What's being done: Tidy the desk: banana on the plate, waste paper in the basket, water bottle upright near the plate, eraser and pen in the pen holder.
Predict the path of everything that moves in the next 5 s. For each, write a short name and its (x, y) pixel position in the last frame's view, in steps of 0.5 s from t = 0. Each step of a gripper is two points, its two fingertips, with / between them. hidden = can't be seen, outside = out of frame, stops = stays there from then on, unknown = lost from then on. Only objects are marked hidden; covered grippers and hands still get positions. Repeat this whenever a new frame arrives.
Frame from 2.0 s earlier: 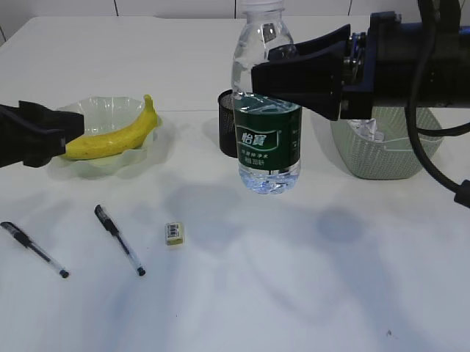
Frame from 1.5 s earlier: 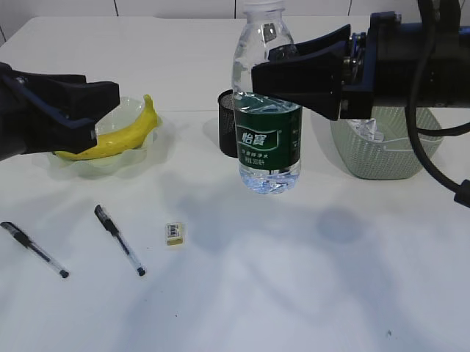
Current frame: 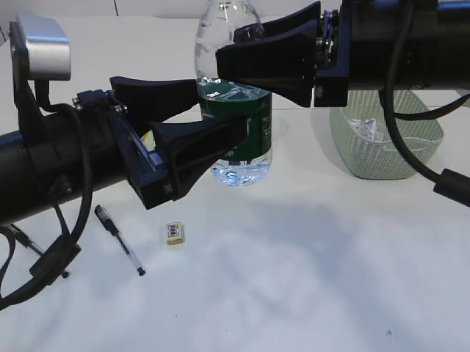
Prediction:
clear water bottle with green label: (234, 79) (226, 86) (200, 111) (196, 109) (193, 107) (189, 105) (155, 107) (126, 110) (148, 118) (149, 150) (154, 146)
robot's left gripper: (213, 95)/(253, 131) (221, 96)/(258, 136) (231, 106)/(264, 147) (238, 117)/(261, 148) (237, 121)/(258, 149) (219, 111)/(242, 135) (153, 90)/(176, 105) (148, 116)/(171, 127) (167, 121)/(189, 132) (168, 149)/(189, 160) (171, 143)/(191, 153)
robot's right gripper: (220, 60)/(233, 44) (214, 65)/(223, 48) (184, 95)/(193, 73) (184, 94)/(193, 72) (185, 98)/(195, 74) (189, 96)/(207, 69) (206, 95)/(229, 75) (275, 179)/(298, 157) (355, 187)/(383, 163) (362, 190)/(390, 166) (361, 190)/(390, 166)

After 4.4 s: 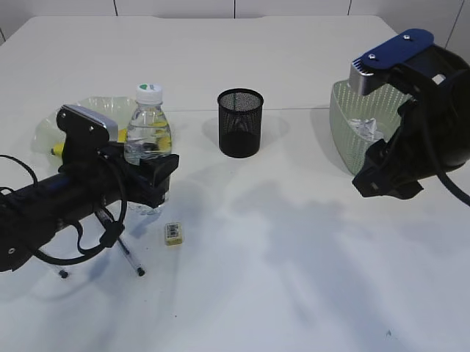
clear water bottle with green label: (148, 150) (153, 147) (154, 145) stops
robot's left gripper: (167, 150)/(188, 161) (172, 144)/(192, 154) (176, 140)/(196, 150) (177, 141)/(197, 151) (171, 139)/(191, 148) (167, 139)/(192, 149) (167, 133)/(194, 145) (162, 108)/(192, 122) (155, 61)/(188, 77) (95, 60)/(133, 71) outside/(40, 139)

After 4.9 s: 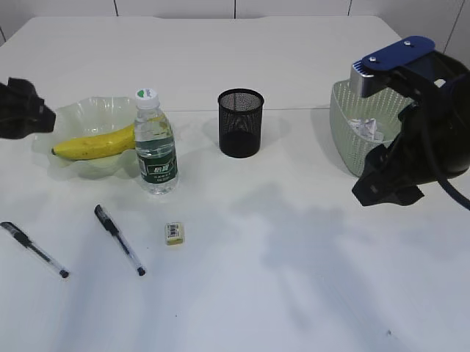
small yellow eraser: (174, 233) (174, 233) (174, 233) (174, 233) (174, 233) (174, 233) (173, 233) (172, 233) (164, 235) (165, 208) (176, 181)
robot's left gripper: (6, 119)/(50, 123) outside outside outside outside stops
robot's right gripper: (361, 198)/(391, 175) (339, 144)/(373, 129) (241, 150)/(276, 140) (176, 182)/(216, 172) (159, 212)/(197, 206) (160, 234)/(196, 230) (153, 233)/(188, 230) (158, 233)/(180, 232) (156, 234)/(167, 234) (148, 212)/(159, 212) (170, 176)/(181, 175)

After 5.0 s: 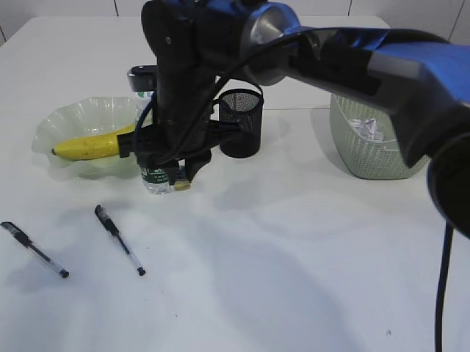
small yellow eraser: (181, 180) (288, 135) (300, 124) (270, 90) (247, 78) (240, 88) (242, 141) stops
robot's right gripper: (177, 176)/(188, 174) (281, 134)/(291, 132) (294, 121)/(304, 120) (259, 73)/(268, 72) (242, 75)/(251, 74) (234, 73)/(244, 73) (228, 70)/(247, 69) (240, 95)/(261, 95) (268, 102)/(291, 100) (274, 132)/(298, 126) (323, 170)/(349, 160)

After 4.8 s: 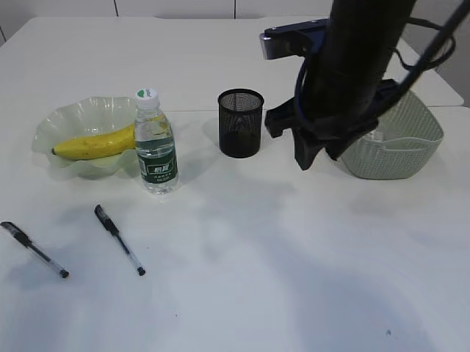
black gel pen: (34, 249) (34, 249) (34, 249) (34, 249) (34, 249) (34, 249) (34, 249) (34, 249) (34, 249) (35, 247) (31, 240)
robot's left gripper: outside outside outside outside/(6, 176) outside/(19, 186) outside/(30, 201) outside/(30, 201) (5, 230)/(35, 208) (8, 233)/(35, 213) (18, 226)/(26, 221) (20, 224)/(24, 220)
robot's right gripper: (304, 163)/(329, 154) (342, 179)/(369, 169) (343, 180)/(369, 169) (339, 176)/(365, 165) (339, 174)/(365, 163) (342, 171)/(368, 160) stops

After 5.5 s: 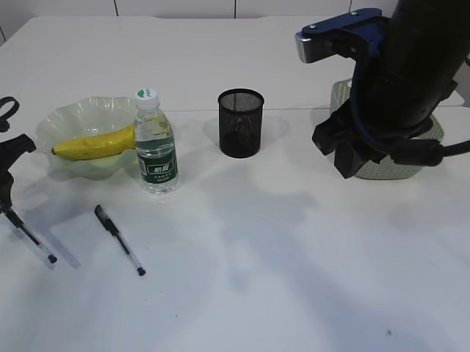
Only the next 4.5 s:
black gel pen: (26, 230) (20, 203) (44, 165) (85, 153) (158, 204) (172, 212) stops
robot's left gripper: (9, 202)/(12, 200) outside/(2, 171) (24, 121)/(26, 119) (78, 105)/(81, 104) (117, 84)/(117, 84) (117, 84)/(117, 84) (80, 97)/(80, 97) (42, 118)/(42, 118) outside outside
robot's right gripper: (344, 170)/(369, 158) (344, 170)/(369, 158) (348, 174)/(373, 161) (377, 215)/(401, 199) (429, 205)/(456, 189) (436, 201)/(464, 184) (432, 199)/(460, 182) (384, 179)/(406, 161) (298, 170)/(314, 153) (196, 187)/(215, 169)

